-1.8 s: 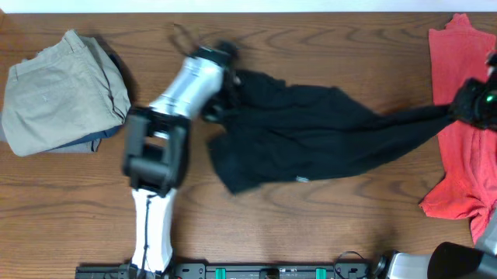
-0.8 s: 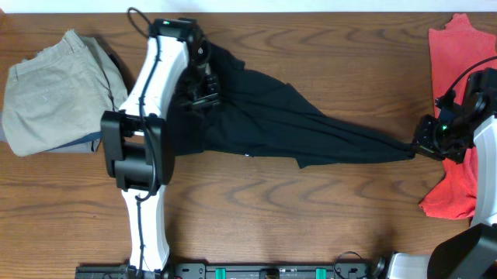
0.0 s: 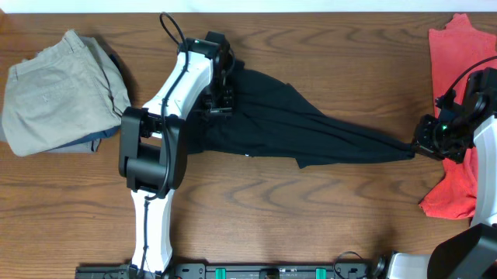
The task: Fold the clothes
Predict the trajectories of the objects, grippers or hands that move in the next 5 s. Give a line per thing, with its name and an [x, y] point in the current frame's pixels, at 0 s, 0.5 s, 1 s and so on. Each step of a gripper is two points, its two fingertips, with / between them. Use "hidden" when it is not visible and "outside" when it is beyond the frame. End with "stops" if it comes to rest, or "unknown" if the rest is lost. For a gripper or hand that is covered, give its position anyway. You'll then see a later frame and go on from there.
black T-shirt: [260, 122] [260, 122] [261, 121] [274, 121] [300, 130] [344, 143] [352, 149] [349, 151] [348, 151] [338, 148] [326, 143]
robot's left gripper: [210, 119]/[227, 119] [216, 124]/[229, 124] [220, 124]/[221, 124] [185, 81]/[186, 81] [109, 80]/[111, 80] [108, 102]/[109, 102] [183, 114]/[184, 114] [235, 142]/[253, 141] [266, 170]/[284, 174] [282, 189]/[300, 195] [240, 149]/[241, 149]
robot's right gripper: [414, 149]/[414, 149] [414, 148]/[414, 148] [414, 148]/[414, 148] [415, 132]/[415, 132] [459, 89]/[459, 89] [475, 89]/[475, 89] [468, 94]/[468, 94] [465, 96]/[474, 98] [464, 100]/[473, 103] [460, 102]/[470, 105] [459, 105]/[469, 108]

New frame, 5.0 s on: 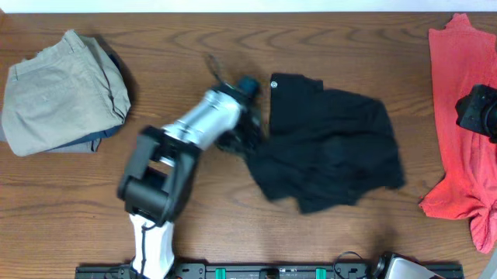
black T-shirt: [326, 143] [265, 130] [253, 128] [253, 128] [253, 128] [253, 128] [252, 127] [251, 129] [253, 128] [254, 128] [258, 129]
robot's left gripper: [240, 149]/[241, 149] [160, 127]/[190, 114] [185, 156]/[212, 148] [200, 144]/[226, 140] [209, 143]/[226, 141] [210, 145]/[211, 145] [189, 152]/[190, 151] [190, 174]/[191, 173] stops
robot's right gripper: [459, 105]/[469, 108] [407, 119]/[420, 122] [349, 125]/[362, 124] [336, 131]/[348, 130] [338, 131]/[350, 130] [335, 127]/[348, 126] [254, 128]/[268, 122] [230, 150]/[246, 141] [254, 134]/[255, 134] [300, 115]/[300, 115] [375, 135]/[377, 135]

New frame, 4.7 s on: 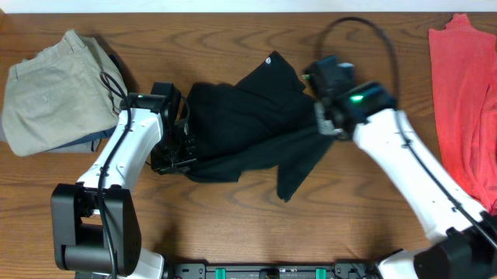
black T-shirt: [255, 128] [260, 130] [264, 132] stops
robot's right gripper: [353, 119]/[354, 119] [369, 134]/[380, 134] [383, 133]/[408, 137] [354, 146]/[388, 156] [352, 142]/[384, 161] [354, 140]/[379, 165] [347, 144]/[373, 168] [353, 150]/[375, 180] [362, 146]/[370, 175] [368, 141]/[373, 167] [363, 144]/[366, 163]

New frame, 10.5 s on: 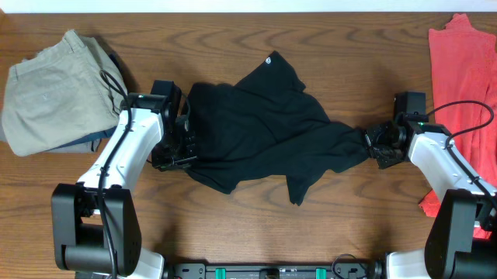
black T-shirt: [266, 133] [268, 131] [288, 126] [289, 124] [289, 100] [319, 30] [295, 71] [294, 124] [293, 136] [295, 130] [294, 128]
robot's left gripper: [189, 167]/[190, 167] [189, 164]/[190, 164] [178, 118]/[179, 118] [136, 99]/[137, 99] [155, 32]/[156, 32] outside [172, 90]/[173, 89] [190, 194]/[191, 194] [186, 205]/[187, 205] [191, 157]/[192, 156] [182, 144]/[206, 135]
robot's right gripper: [367, 147]/[367, 147] [372, 142]/[372, 142] [416, 103]/[416, 103] [479, 80]/[479, 80] [449, 33]/[449, 33] outside [444, 96]/[444, 96] [427, 171]/[427, 171] [432, 192]/[432, 192] [416, 141]/[416, 141] [397, 128]/[411, 135]

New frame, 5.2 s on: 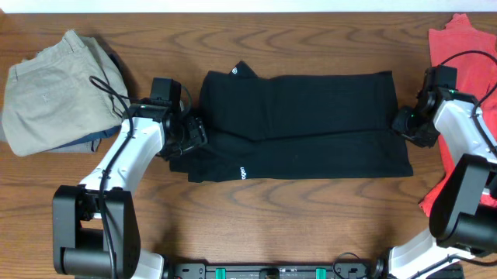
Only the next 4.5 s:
black T-shirt: [294, 127] [294, 133] [295, 139] [295, 143] stops
robot's left gripper: [181, 150]/[205, 141] [183, 161]/[204, 153] [185, 187]/[197, 183] [174, 127]/[197, 120] [192, 71]/[217, 70] [215, 70]/[238, 72] [233, 82]/[252, 85] [239, 81]/[241, 81] [228, 66]/[242, 66] [234, 70]/[253, 71]
robot's right gripper: [398, 133]/[409, 138] [391, 155]/[399, 158] [396, 177]/[400, 179] [400, 156]/[416, 164] [394, 128]/[416, 138] [388, 134]/[409, 143] [387, 137]/[409, 146] [390, 126]/[410, 134] [382, 113]/[404, 120] [378, 119]/[401, 127]

